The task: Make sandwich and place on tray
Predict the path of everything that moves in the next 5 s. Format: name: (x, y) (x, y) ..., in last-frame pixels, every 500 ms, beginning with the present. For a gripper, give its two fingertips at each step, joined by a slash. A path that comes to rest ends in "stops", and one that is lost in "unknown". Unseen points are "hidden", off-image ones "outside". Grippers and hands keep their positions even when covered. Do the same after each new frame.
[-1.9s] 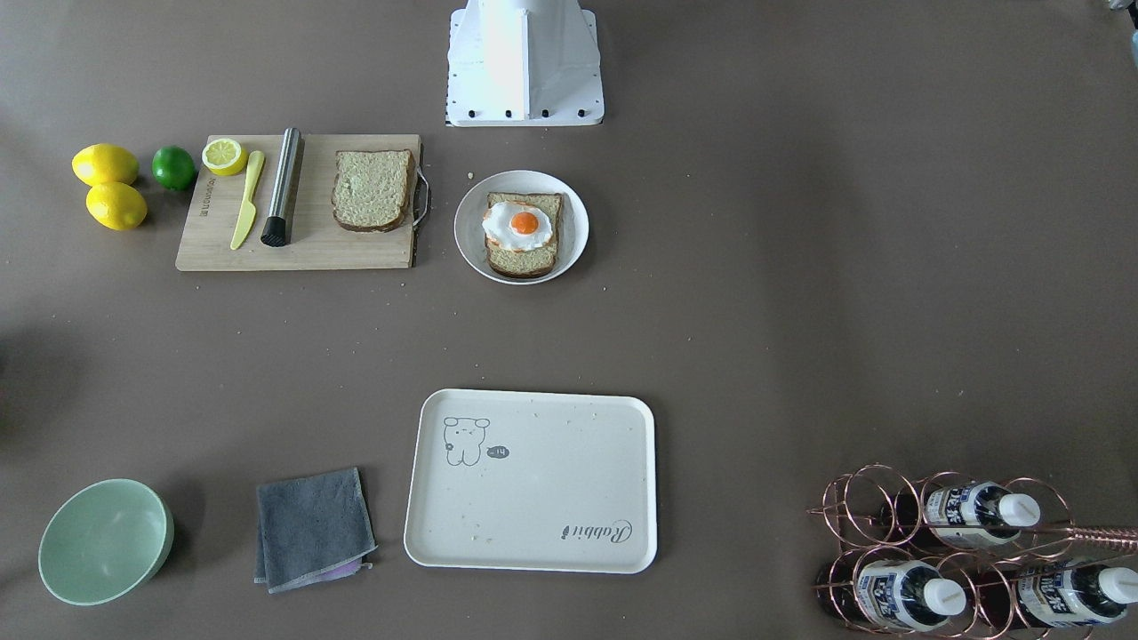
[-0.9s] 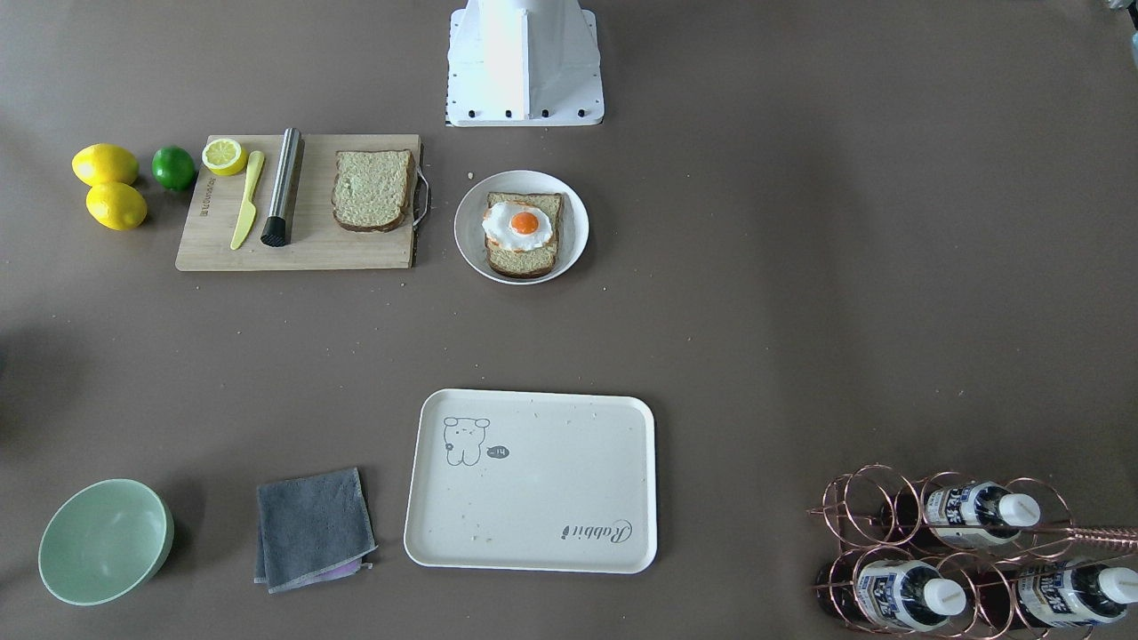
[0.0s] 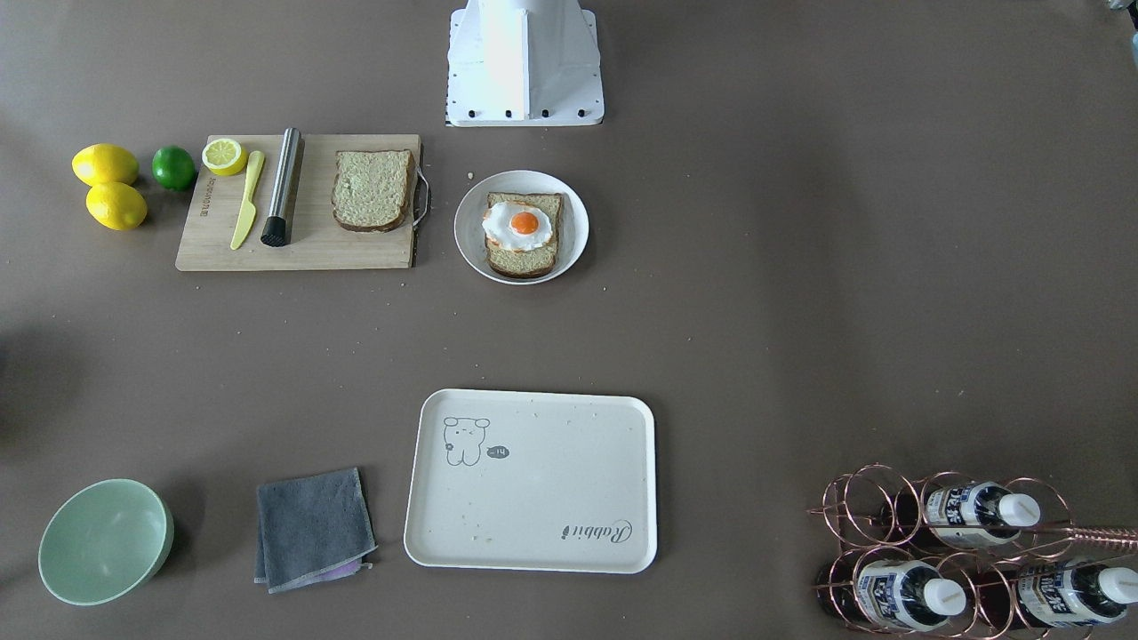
robot's left gripper: outside outside outside outside outside outside outside outside outside (1114, 243)/(1054, 242) (1010, 247)/(955, 249)
robot's right gripper: outside outside outside outside outside outside outside outside outside (134, 262)/(64, 276) (275, 220)/(213, 236)

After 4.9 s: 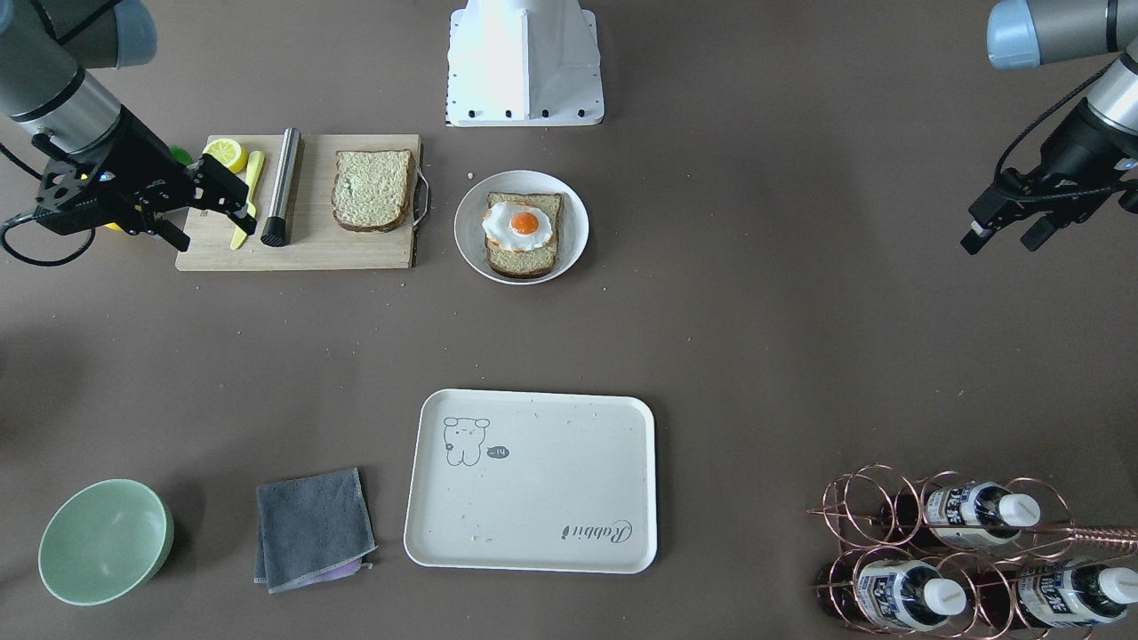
plain bread slice: (373, 188) (373, 188) (373, 188) (373, 188) (375, 188) (376, 188) (379, 186) (383, 182) (445, 180) (512, 185) (518, 200)
robot's left gripper: (1020, 247)/(964, 249) (963, 247)/(910, 249) (940, 242)/(887, 243) (942, 243)/(889, 245) (943, 244)/(890, 246) (943, 244)/(889, 245) (942, 244)/(889, 245) (943, 245)/(890, 247) (946, 246)/(893, 248) stops
robot's right gripper: (259, 228)/(197, 243) (345, 188)/(288, 200) (370, 171)/(317, 181) (358, 176)/(323, 182) (359, 181)/(322, 186) (345, 186)/(340, 187) (349, 179)/(346, 180) (368, 160)/(366, 161) (440, 159)/(438, 160) (490, 179)/(488, 180) (499, 206)/(496, 207)

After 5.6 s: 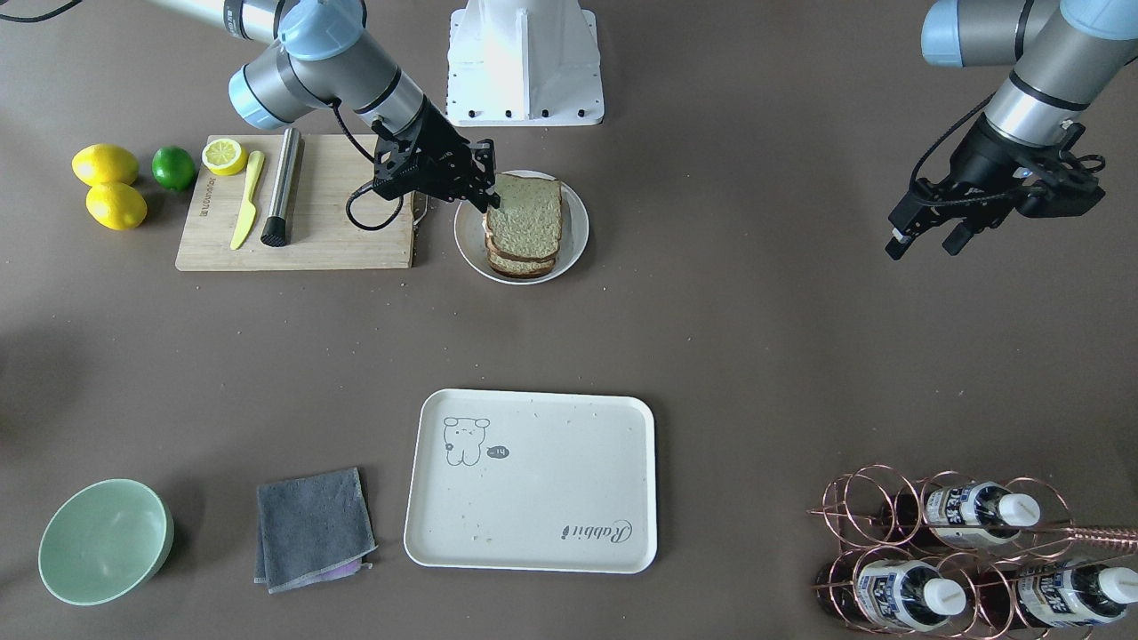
robot's left gripper: (948, 252)/(895, 255) (942, 252)/(889, 254) (872, 250)/(821, 250) (738, 237)/(686, 237) (677, 219)/(629, 218) (619, 199)/(589, 197) (599, 204)/(578, 203) (591, 218)/(570, 218) (595, 225)/(574, 225) (589, 227)/(575, 227) (579, 228)/(578, 228)
robot's right gripper: (494, 209)/(490, 210) (503, 194)/(463, 212) (428, 209)/(378, 227) (271, 221)/(223, 232) (179, 214)/(131, 226) (159, 225)/(113, 237) stops

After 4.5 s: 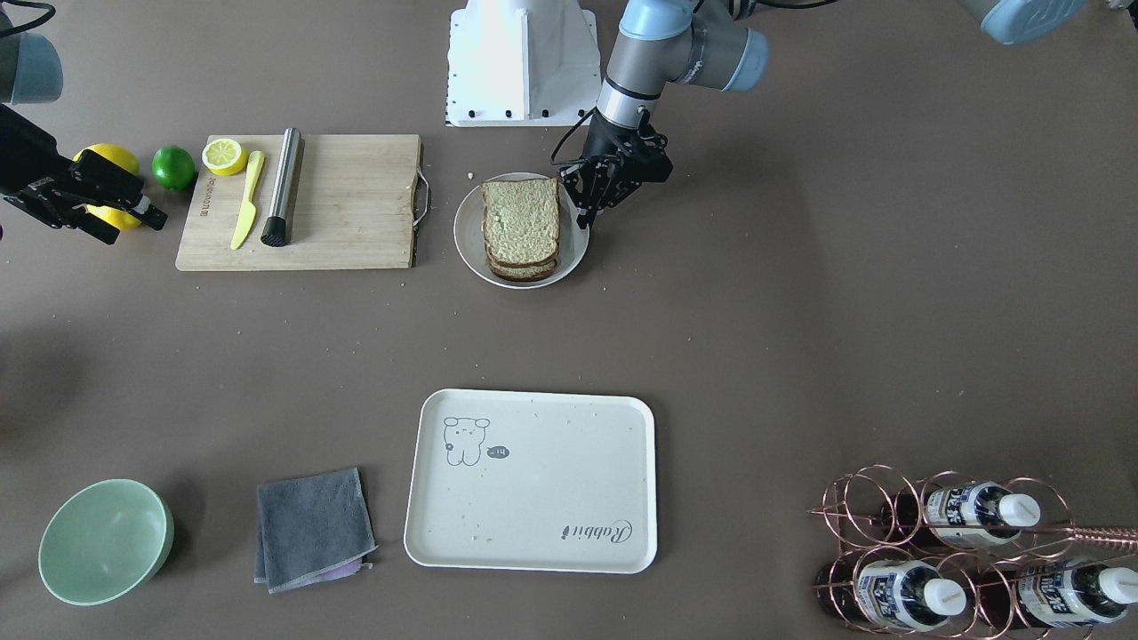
plain bread slice: (521, 222) (515, 232) (512, 254) (525, 346) (538, 438) (531, 462) (530, 464) (535, 468) stops
round white plate: (521, 231) (516, 240) (514, 261) (526, 354) (538, 447) (531, 470) (531, 470) (536, 474) stops
brown-crusted bread slice: (523, 238) (518, 248) (516, 269) (528, 359) (540, 448) (532, 471) (532, 472) (537, 476) stops
robot's left gripper: (590, 227)/(575, 227) (580, 228)/(578, 228) (584, 242)/(582, 242) (594, 330)/(593, 331) (603, 426)/(602, 427) (589, 425)/(588, 425) (594, 427)/(593, 428) (609, 428)/(592, 441) (641, 387)/(602, 416) (740, 295)/(690, 312) (934, 254)/(868, 267)
robot's right gripper: (162, 226)/(116, 239) (163, 225)/(117, 238) (164, 224)/(118, 237) (165, 222)/(119, 236) (164, 222)/(118, 236) (160, 222)/(114, 234) (159, 221)/(113, 234) (161, 221)/(115, 234) (161, 221)/(115, 234) (138, 225)/(93, 236) (50, 243)/outside

